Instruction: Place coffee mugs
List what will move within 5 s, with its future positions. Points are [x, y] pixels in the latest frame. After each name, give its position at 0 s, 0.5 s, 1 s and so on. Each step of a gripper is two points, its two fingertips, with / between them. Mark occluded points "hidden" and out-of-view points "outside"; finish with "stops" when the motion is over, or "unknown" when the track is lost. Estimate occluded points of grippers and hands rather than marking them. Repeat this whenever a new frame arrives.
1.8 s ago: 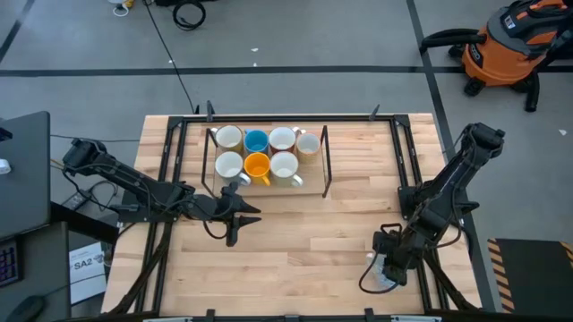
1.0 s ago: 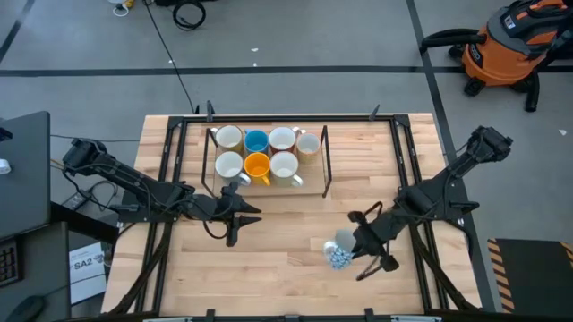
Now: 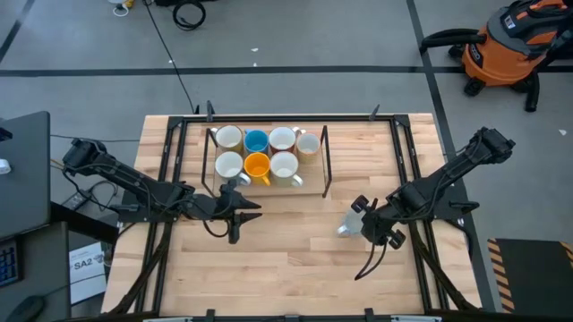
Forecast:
blue and white patterned mug: [355, 224] [355, 224] [355, 225] [355, 225] [355, 225] [355, 225] [355, 225] [355, 226] [357, 228] [354, 234] [337, 229]
robot's right gripper: [365, 232]/[363, 229] [367, 237]/[362, 231] [366, 241]/[359, 234] [359, 245]/[353, 236] [373, 224]/[373, 215] [373, 217]/[377, 210] [366, 218]/[370, 211] [366, 219]/[371, 212] [368, 223]/[370, 219] [360, 224]/[361, 223] [341, 224]/[341, 223]

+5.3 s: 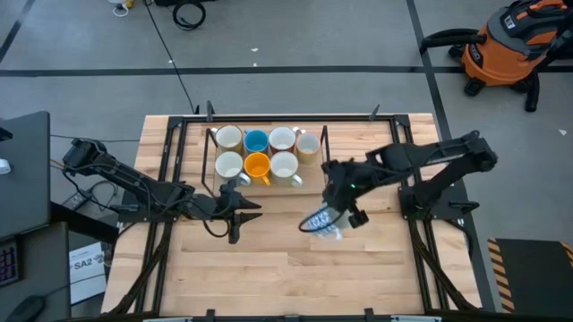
blue and white patterned mug: [324, 221] [320, 194] [315, 166] [313, 165] [311, 169] stops
robot's right gripper: [326, 208]/[325, 206] [312, 173]/[311, 171] [314, 148]/[313, 147] [313, 150]/[312, 149] [307, 158]/[306, 156] [306, 162]/[305, 161] [306, 162]/[304, 160] [304, 162]/[303, 160] [304, 163]/[301, 159] [305, 164]/[301, 158] [304, 168]/[301, 164]

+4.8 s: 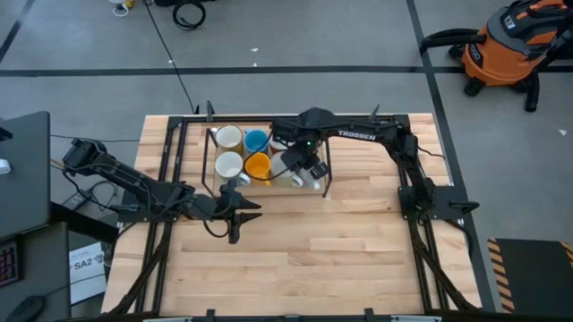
robot's left gripper: [262, 208]/[262, 213] [262, 208]/[262, 213] [262, 208]/[262, 213] [262, 208]/[262, 213] [262, 208]/[262, 213] [262, 208]/[262, 213] [266, 200]/[267, 206] [254, 176]/[254, 182] [227, 169]/[227, 175] [225, 176]/[226, 182] [223, 177]/[223, 183]
robot's right gripper: [304, 168]/[300, 163] [304, 165]/[301, 162] [305, 168]/[304, 166] [302, 165]/[300, 163] [303, 166]/[299, 161] [306, 159]/[302, 154] [321, 156]/[318, 149] [363, 163]/[360, 156] [384, 169]/[382, 162] [396, 168]/[395, 160] [412, 165]/[410, 158]

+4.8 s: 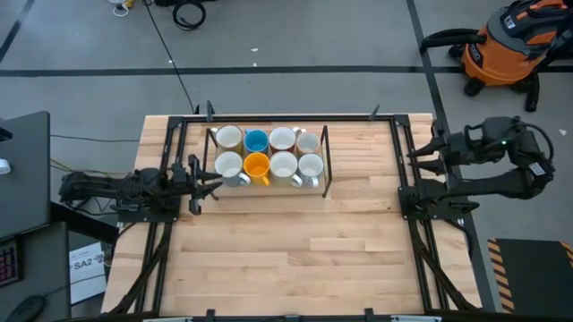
robot's right gripper: [406, 165]/[404, 158] [416, 168]/[414, 160] [398, 173]/[397, 166] [373, 179]/[372, 172] [359, 177]/[359, 171] stops

